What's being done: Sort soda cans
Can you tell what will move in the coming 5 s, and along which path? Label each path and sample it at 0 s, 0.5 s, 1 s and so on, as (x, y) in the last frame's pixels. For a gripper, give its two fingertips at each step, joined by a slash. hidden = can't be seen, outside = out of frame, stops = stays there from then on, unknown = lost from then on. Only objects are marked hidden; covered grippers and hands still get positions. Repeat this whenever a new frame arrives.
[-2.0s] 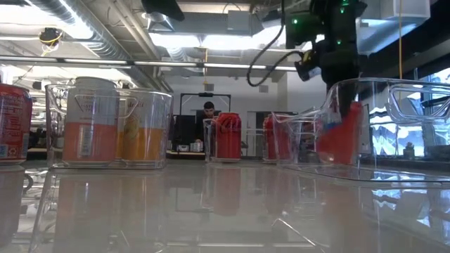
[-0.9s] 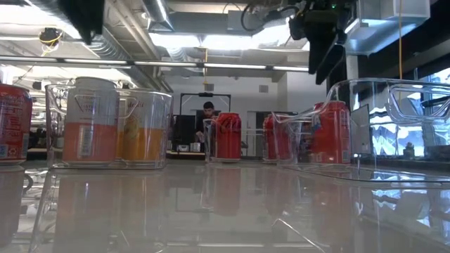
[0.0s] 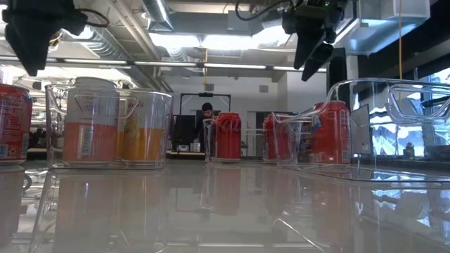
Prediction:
red Coca-Cola can: (9, 124) (9, 124) (10, 125) (11, 125) (13, 123) (22, 122) (37, 124) (46, 126) (44, 117) (58, 62) (142, 16)
robot's left gripper: (34, 75)/(41, 71) (0, 92)/(2, 85) (11, 95)/(16, 93) (13, 104)/(8, 104) (13, 106)/(4, 105) (32, 102)/(24, 99) (55, 104)/(52, 104) (57, 106)/(57, 105) (47, 126)/(47, 124) (55, 65)/(55, 56) (137, 15)/outside
robot's right gripper: (296, 71)/(304, 82) (295, 70)/(304, 82) (291, 68)/(300, 80) (290, 68)/(299, 80) (290, 68)/(298, 80) (291, 68)/(299, 80) (291, 68)/(297, 79) (287, 66)/(293, 78) (278, 62)/(284, 74) (288, 53)/(296, 68) (293, 12)/(295, 32)

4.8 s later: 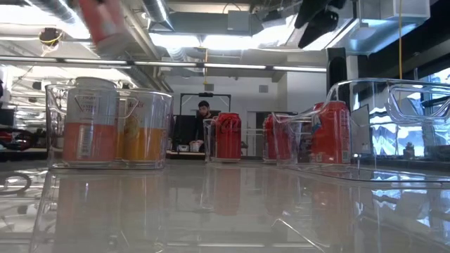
red Coca-Cola can: (331, 134) (331, 134) (331, 134) (331, 134) (331, 134) (328, 134) (323, 134) (318, 134) stops
red Coca-Cola can: (103, 19) (201, 11) (232, 1) (246, 24) (260, 47) (271, 77) (281, 108) (278, 130) (282, 134) stops
clear plastic bin: (370, 131) (370, 131) (370, 131) (370, 131) (370, 131) (364, 131) (356, 131) (336, 131) (329, 131) stops
robot's left gripper: (98, 27)/(100, 7) (193, 19)/outside (223, 4)/outside (228, 15)/outside (248, 46)/(257, 30) (275, 76)/(287, 66) (277, 111)/(288, 105) (268, 119)/(276, 117) (267, 118)/(274, 116) (238, 60)/(246, 47) (128, 24)/(125, 1)
robot's right gripper: (296, 29)/(300, 49) outside outside (272, 28)/(272, 28) (349, 22)/(349, 22) (358, 36)/(358, 36) (358, 69)/(358, 69) (354, 88)/(354, 88) (353, 89)/(353, 89) (351, 88)/(351, 88) (349, 96)/(352, 99)

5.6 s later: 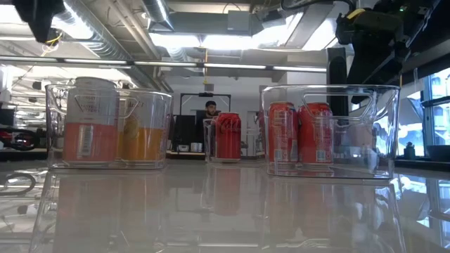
red Coca-Cola can: hidden hidden hidden hidden hidden (32, 47) (142, 48) (251, 50) (300, 83) (323, 111) (325, 128)
robot's left gripper: (44, 43)/(31, 25) (2, 55)/outside outside outside outside (6, 7)/outside outside (230, 40)/(235, 20) (275, 77)/(283, 67) (300, 102)/(309, 97) (315, 106)/(328, 101)
robot's right gripper: (346, 94)/(354, 104) (343, 90)/(349, 101) (332, 77)/(336, 93) (331, 77)/(335, 92) (355, 81)/(352, 98) (366, 80)/(360, 99) (412, 68)/(399, 100) outside outside/(445, 87) (446, 54)/(423, 83) (436, 61)/(417, 86)

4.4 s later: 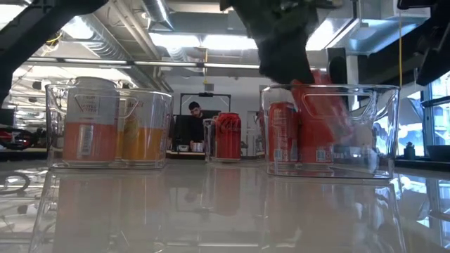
red Coca-Cola can: (322, 108) (325, 125) (326, 131) stops
robot's left gripper: (300, 93)/(309, 85) (312, 108)/(324, 103) (308, 94)/(320, 87) (246, 70)/(244, 61) (173, 56)/(167, 43) (47, 24)/outside outside outside outside outside outside
robot's right gripper: outside/(428, 84) (438, 59)/(418, 85) (434, 61)/(415, 86) (434, 56)/(415, 84) (422, 60)/(406, 83) (418, 66)/(403, 85) (414, 63)/(403, 84) (411, 69)/(401, 86) (410, 69)/(400, 86) stops

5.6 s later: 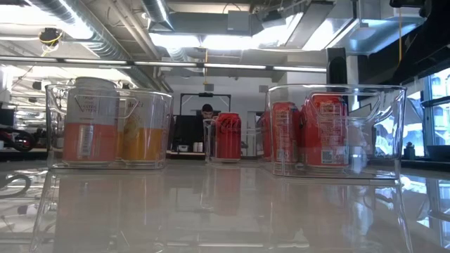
red Coca-Cola can: hidden (1, 35) (246, 4) (248, 15) (252, 27) (272, 75) (287, 121) (290, 131) stops
robot's left gripper: outside outside outside (225, 6)/outside (244, 13)/outside (268, 65)/(278, 54) (279, 112)/(291, 108) (278, 115)/(295, 109) (253, 68)/(264, 54) (201, 107)/(208, 100) (180, 124)/(186, 122)
robot's right gripper: (405, 66)/(395, 83) (412, 17)/(393, 56) outside outside (276, 42)/(276, 42) (334, 47)/(334, 47) (336, 70)/(336, 70) (336, 74)/(336, 74) (339, 42)/(337, 53) (328, 58)/(327, 64) (326, 61)/(325, 66)

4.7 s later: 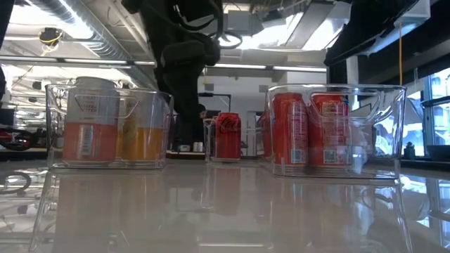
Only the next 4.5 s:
clear plastic bin: (109, 127) (99, 127) (96, 127) stops
white and pink can: (91, 122) (81, 122) (73, 122) (69, 122) stops
white and orange can: (144, 127) (131, 126) (124, 126) (120, 126) stops
clear plastic bin: (257, 141) (257, 141) (257, 141) (257, 141) (257, 141) (254, 141) (243, 140) (226, 140) stops
red Coke Zero can: (228, 137) (228, 137) (228, 137) (228, 137) (228, 137) (225, 137) (214, 136) (195, 136) stops
red Coke Zero can: (276, 138) (276, 138) (276, 138) (276, 138) (276, 138) (273, 138) (263, 138) (247, 137) stops
robot's left gripper: (189, 121)/(196, 118) (173, 124)/(177, 123) (163, 120)/(163, 118) (196, 71)/(206, 61) (189, 79)/(197, 72) (189, 79)/(197, 73) (189, 79)/(197, 74) (189, 79)/(197, 74) (189, 79)/(197, 74) (187, 53)/(191, 46)
robot's right gripper: (327, 60)/(326, 65) (326, 61)/(325, 66) (326, 61)/(325, 65) (306, 54)/(310, 57) (316, 130)/(316, 130) (293, 142)/(293, 142) (278, 142)/(278, 142) (263, 134)/(263, 134) (259, 136)/(260, 136) (290, 88)/(290, 88)

